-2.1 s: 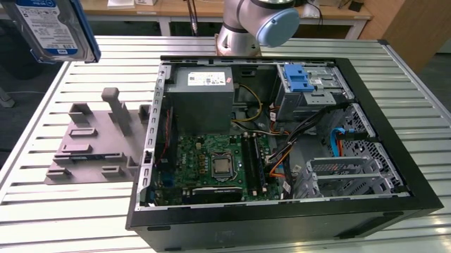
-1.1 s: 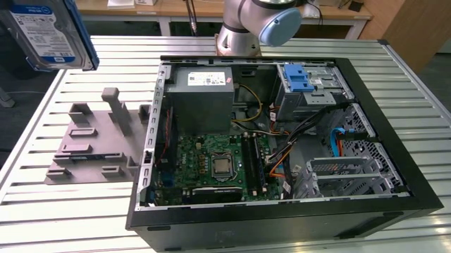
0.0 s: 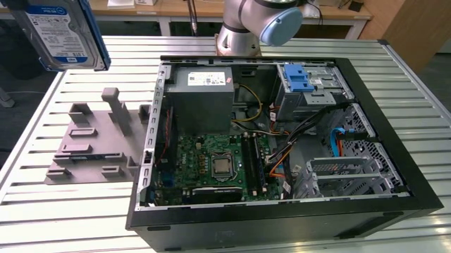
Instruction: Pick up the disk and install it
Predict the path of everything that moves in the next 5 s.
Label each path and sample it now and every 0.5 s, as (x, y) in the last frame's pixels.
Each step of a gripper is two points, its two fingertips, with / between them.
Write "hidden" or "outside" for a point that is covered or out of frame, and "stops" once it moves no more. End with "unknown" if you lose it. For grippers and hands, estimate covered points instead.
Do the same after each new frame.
hard disk in blue caddy: (58, 30) (61, 30) (65, 30) (67, 30) (71, 30) (76, 30) (80, 30) (85, 30) (90, 30) (94, 30) (100, 29)
gripper: (32, 1)/(24, 10) (36, 2)/(28, 10) (39, 2)/(31, 10) (42, 2)/(34, 10) (46, 2)/(39, 10) (52, 2)/(44, 10) (57, 2)/(50, 10) (62, 2)/(55, 10) (68, 2)/(61, 11) (73, 2)/(67, 11) (78, 3)/(72, 11)

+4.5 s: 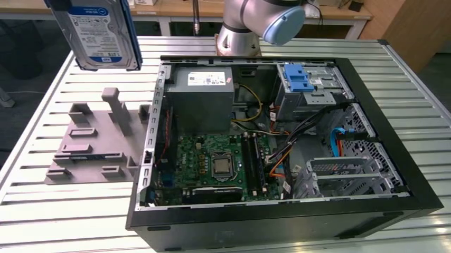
hard disk in blue caddy: (94, 30) (100, 29) (106, 29) (112, 29) (117, 29) (121, 29) (125, 30) (128, 32) (133, 34) (141, 34) (150, 35)
gripper: (73, 2)/(67, 11) (78, 3)/(72, 11) (83, 3)/(78, 11) (89, 3)/(84, 11) (95, 3)/(90, 11) (102, 3)/(97, 11) (105, 4)/(100, 12) (108, 7)/(103, 15) (112, 9)/(108, 17) (120, 10)/(116, 18) (129, 10)/(125, 19)

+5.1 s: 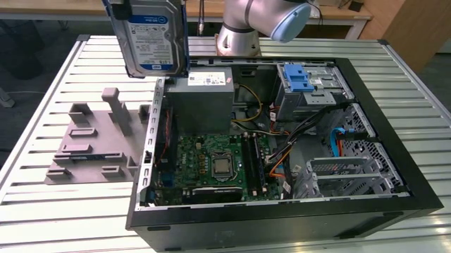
hard disk in blue caddy: (150, 35) (158, 36) (166, 36) (172, 37) (172, 37) (172, 37) (172, 38) (172, 39) (173, 39) stops
gripper: (130, 10)/(127, 19) (139, 11)/(136, 20) (148, 12)/(146, 21) (153, 12)/(151, 21) (153, 12)/(151, 21) (153, 12)/(151, 21) (153, 13)/(151, 22) (153, 15)/(150, 24) (154, 15)/(151, 24) stops

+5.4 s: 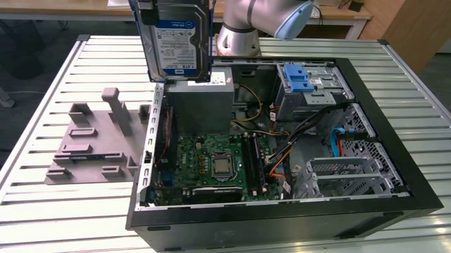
hard disk in blue caddy: (175, 40) (175, 43) (178, 45) (188, 46) (197, 47) (206, 49) (218, 50) (228, 50) (235, 51) (238, 52) (241, 54)
gripper: (156, 15)/(154, 24) (156, 18)/(153, 27) (157, 21)/(155, 31) (164, 23)/(162, 33) (172, 24)/(170, 34) (183, 26)/(182, 36) (197, 27)/(197, 37) (209, 28)/(209, 37) (217, 28)/(218, 38) (220, 30)/(221, 40) (221, 34)/(221, 44)

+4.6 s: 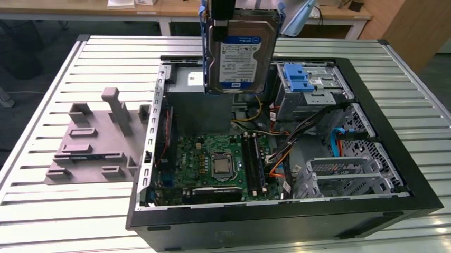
hard disk in blue caddy: (239, 53) (241, 55) (243, 57) (245, 59) (247, 60) (248, 63) (249, 65) (249, 67) (253, 68) (257, 69) (265, 70)
gripper: (220, 31)/(221, 40) (221, 35)/(222, 46) (226, 38)/(227, 49) (228, 38)/(229, 49) (228, 38)/(230, 49) (229, 39)/(230, 49) (229, 41)/(230, 51) (229, 45)/(231, 56) (230, 47)/(231, 58) (235, 48)/(237, 59) (244, 48)/(246, 59)

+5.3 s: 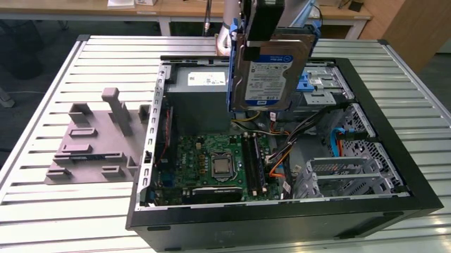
hard disk in blue caddy: (268, 70) (271, 70) (273, 71) (273, 72) (274, 73) (274, 74) (275, 75) (275, 76) (276, 79) (278, 81) (278, 82)
gripper: (249, 48)/(251, 59) (253, 48)/(255, 59) (253, 48)/(256, 59) (253, 50)/(256, 61) (254, 50)/(256, 62) (254, 52)/(257, 64) (254, 52)/(257, 64) (254, 53)/(257, 65) (255, 56)/(258, 68) (256, 58)/(258, 70) (256, 60)/(259, 72)

